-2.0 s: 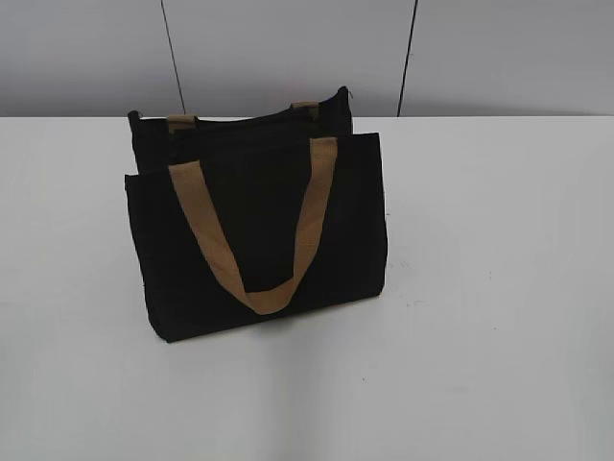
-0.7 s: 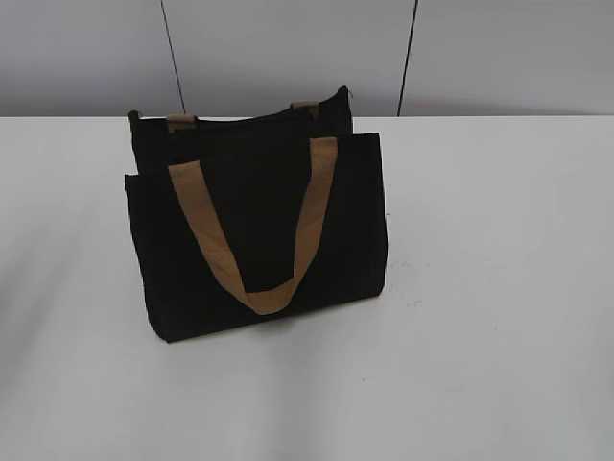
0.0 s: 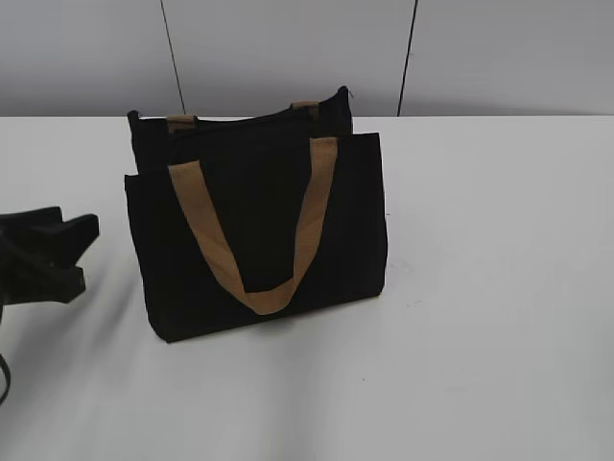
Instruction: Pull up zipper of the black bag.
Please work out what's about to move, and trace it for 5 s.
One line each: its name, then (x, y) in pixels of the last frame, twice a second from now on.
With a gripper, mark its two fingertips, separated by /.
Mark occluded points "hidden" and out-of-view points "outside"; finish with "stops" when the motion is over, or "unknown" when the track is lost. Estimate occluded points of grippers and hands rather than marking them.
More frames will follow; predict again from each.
robot's left gripper: (58, 214)/(90, 223) (121, 263)/(147, 274) (143, 228)/(173, 241) (159, 228)/(176, 234) (160, 239)/(174, 245) (159, 229)/(159, 229) (74, 102)/(76, 102) (67, 91)/(68, 91) (85, 95)/(86, 96) (91, 97)/(92, 97) (92, 97)/(94, 98)
robot's right gripper: outside outside outside outside outside outside outside outside outside (396, 218)/(411, 186) (189, 168)/(204, 140)

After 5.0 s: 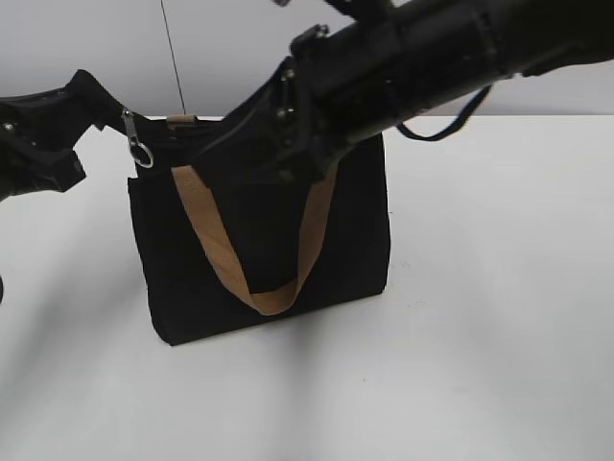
robot's left gripper: (92, 98)/(94, 98) (91, 93)/(93, 94) (92, 93)/(93, 94) (92, 93)/(93, 93) (92, 93)/(93, 93) (92, 94)/(93, 94) (92, 94)/(93, 94) (92, 95)/(93, 95) (93, 99)/(94, 99) (98, 177)/(99, 177) (85, 196)/(87, 197)
robot's right gripper: (202, 167)/(217, 139) (137, 191)/(153, 168) (142, 168)/(160, 148) (142, 161)/(161, 142) (145, 163)/(164, 143) (145, 159)/(165, 140) (133, 166)/(148, 151) (135, 164)/(150, 151) (140, 154)/(140, 154) (131, 128)/(131, 128) (173, 123)/(173, 123)

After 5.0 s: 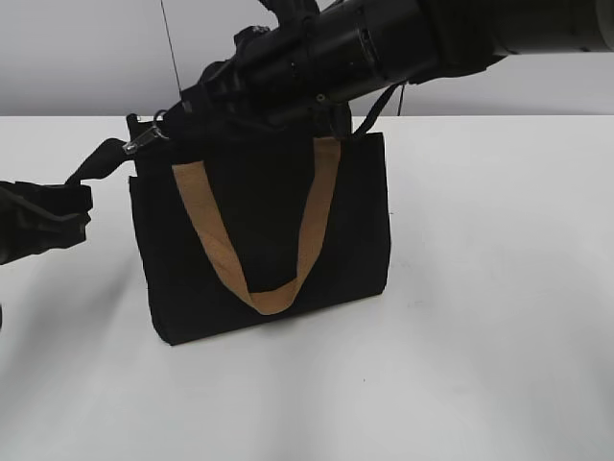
robot's left gripper: (84, 196)/(85, 196) (68, 196)/(69, 196) (67, 197)/(68, 197) (49, 217)/(63, 218) (19, 227)/(65, 224) outside outside stops
robot's right gripper: (175, 123)/(175, 123) (224, 126)/(224, 126) (338, 111)/(338, 111) (347, 134)/(361, 132) (396, 120)/(415, 115) (498, 197)/(520, 181) outside outside stops

